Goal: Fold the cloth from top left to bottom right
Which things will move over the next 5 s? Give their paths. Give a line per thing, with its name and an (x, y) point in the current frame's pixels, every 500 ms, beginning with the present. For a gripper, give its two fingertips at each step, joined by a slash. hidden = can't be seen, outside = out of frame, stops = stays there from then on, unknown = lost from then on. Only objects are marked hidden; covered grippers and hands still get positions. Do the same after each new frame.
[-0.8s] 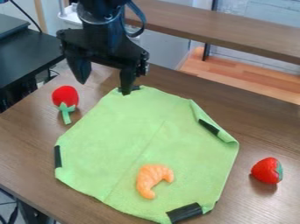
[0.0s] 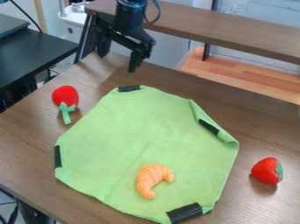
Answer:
black robot gripper: (101, 58)/(131, 72) (104, 55)/(126, 67) (106, 52)/(121, 62) (111, 56)/(126, 64) (118, 72)/(131, 82) (121, 77)/(134, 88) (123, 81)/(135, 92) (126, 86)/(133, 93) (128, 91)/(131, 93) (132, 92)/(135, 94) (141, 107)/(144, 109)

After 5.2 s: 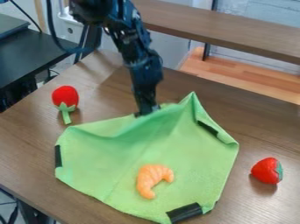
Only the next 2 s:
green cloth with black tape: (149, 159) (150, 164) (152, 166) (150, 169) (148, 173)
black robot gripper: (145, 113)/(147, 115) (154, 132)/(156, 134) (165, 150)/(167, 152) (164, 148)/(173, 159) (162, 124)/(184, 150)

